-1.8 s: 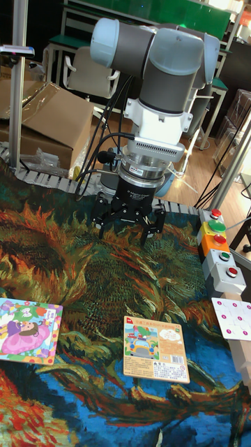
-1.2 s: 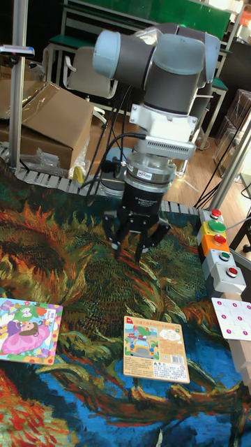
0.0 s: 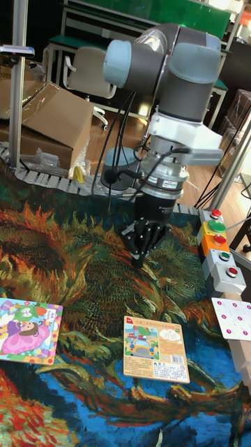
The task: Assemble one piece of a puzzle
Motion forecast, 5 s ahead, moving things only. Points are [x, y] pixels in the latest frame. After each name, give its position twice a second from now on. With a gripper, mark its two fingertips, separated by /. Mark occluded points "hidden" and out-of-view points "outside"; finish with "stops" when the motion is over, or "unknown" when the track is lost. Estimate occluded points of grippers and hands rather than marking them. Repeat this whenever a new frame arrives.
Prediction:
black two-finger gripper: [135, 267]/[139, 267] [136, 266]/[139, 265] [133, 268]/[135, 267] [132, 265]/[135, 263] [131, 263]/[133, 261] [132, 265]/[134, 263] [139, 270]/[141, 268] [145, 282]/[147, 280] [146, 285]/[148, 283] [146, 301]/[148, 299] [148, 309]/[149, 306]

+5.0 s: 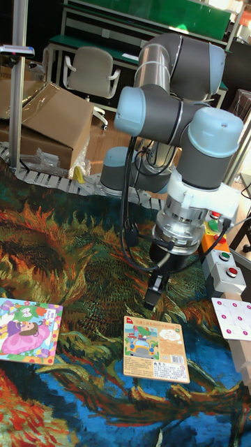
black two-finger gripper: [148, 309]/[149, 306] [145, 317]/[147, 312] [143, 326]/[145, 318] [143, 335]/[146, 325] [146, 342]/[148, 330] [146, 343]/[148, 331] [147, 343]/[149, 331] [143, 344]/[145, 331] [141, 344]/[143, 331] [141, 343]/[143, 330] [141, 342]/[143, 329]

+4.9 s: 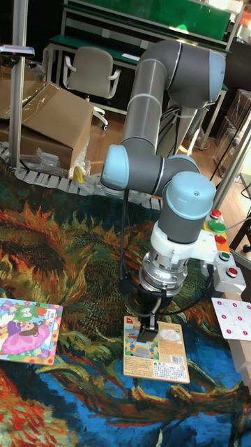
small colorful puzzle piece: [142, 332] [142, 332] [142, 332] [142, 332] [142, 332] [142, 332] [141, 331] [141, 330] [141, 329] [131, 325] [113, 317]
black two-finger gripper: [141, 342]/[143, 329] [141, 342]/[143, 329] [141, 342]/[143, 329] [141, 341]/[143, 329] [141, 341]/[143, 329] [142, 341]/[143, 329] [142, 340]/[144, 328] [142, 338]/[144, 328] [143, 337]/[144, 327] [132, 332]/[134, 322] [115, 324]/[116, 314]

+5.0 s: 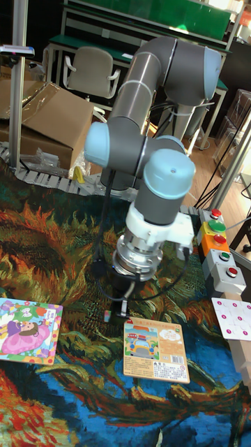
small colorful puzzle piece: [113, 317] [98, 315] [82, 312] [66, 310] [53, 308] [45, 307] [31, 307] [16, 305] [16, 305] [16, 306] [12, 307]
black two-finger gripper: [115, 324]/[116, 314] [99, 321]/[101, 311] [83, 319]/[85, 309] [68, 316]/[70, 307] [56, 315]/[58, 305] [49, 313]/[51, 304] [34, 314]/[36, 304] [19, 311]/[22, 302] [19, 312]/[21, 302] [18, 312]/[21, 302] [15, 313]/[17, 303]

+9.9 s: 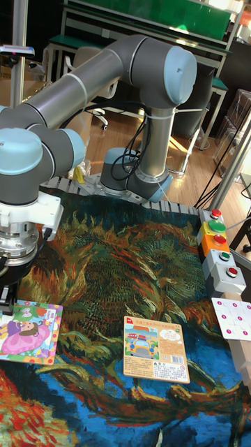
black two-finger gripper: [7, 315]/[10, 306] [7, 315]/[10, 305] [7, 315]/[10, 305] [7, 315]/[10, 305] [7, 315]/[10, 305] [7, 315]/[10, 305] [7, 315]/[10, 306] [7, 314]/[10, 305] [5, 314]/[9, 304] [3, 314]/[7, 303] [0, 314]/[5, 303]

